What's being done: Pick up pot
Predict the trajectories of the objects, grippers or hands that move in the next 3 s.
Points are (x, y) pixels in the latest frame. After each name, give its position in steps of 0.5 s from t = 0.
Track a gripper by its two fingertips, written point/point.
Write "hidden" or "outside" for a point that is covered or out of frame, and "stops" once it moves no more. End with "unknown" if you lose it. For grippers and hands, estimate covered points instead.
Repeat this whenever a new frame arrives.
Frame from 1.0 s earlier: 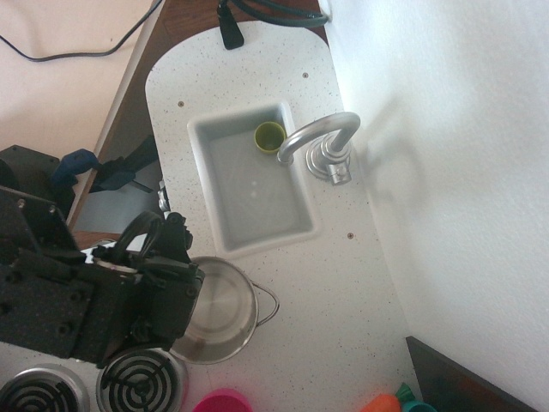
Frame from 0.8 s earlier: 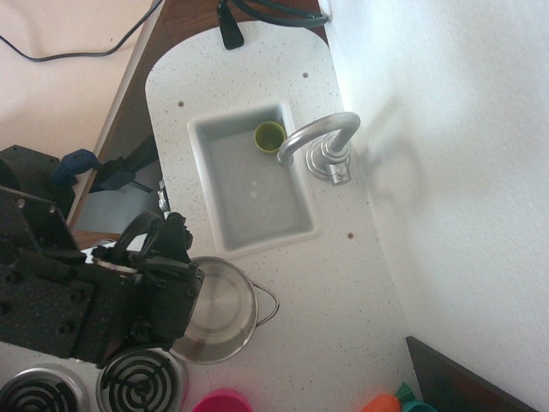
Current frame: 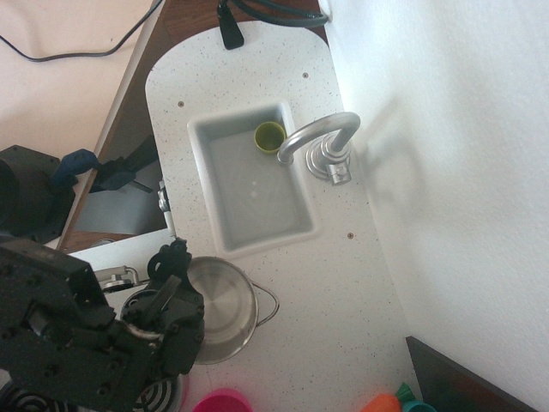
steel pot: (207, 310) (207, 310) (207, 310) (207, 310) (207, 310) (202, 315) (185, 321)
black robot gripper: (177, 263)/(175, 335) (177, 268)/(170, 339) (190, 257)/(178, 327) (208, 252)/(192, 318) (206, 252)/(194, 315) (193, 262)/(186, 295) (182, 267)/(179, 277)

